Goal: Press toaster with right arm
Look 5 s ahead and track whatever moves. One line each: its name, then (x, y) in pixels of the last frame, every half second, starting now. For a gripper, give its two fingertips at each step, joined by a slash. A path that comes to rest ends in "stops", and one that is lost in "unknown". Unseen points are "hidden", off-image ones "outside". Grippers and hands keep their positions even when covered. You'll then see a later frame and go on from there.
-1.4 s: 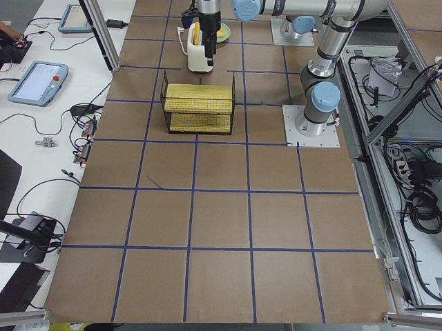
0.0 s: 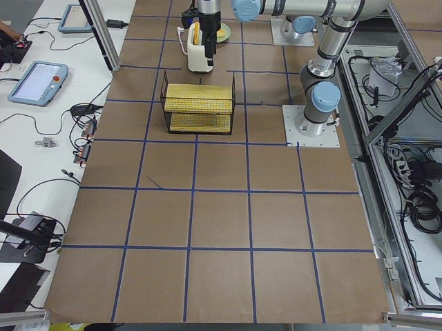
left gripper: (200, 30)/(202, 30) (200, 30)/(202, 30) (200, 30)/(202, 30) (200, 30)/(202, 30) (200, 30)/(202, 30) (200, 33)/(202, 33) (200, 35)/(202, 35) stops

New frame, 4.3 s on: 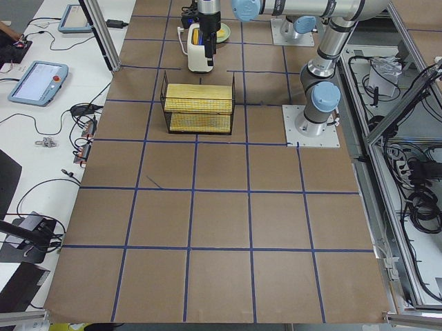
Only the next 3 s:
left gripper: (200, 40)/(202, 40) (200, 40)/(202, 40) (200, 34)/(202, 34) (200, 31)/(202, 31) stops

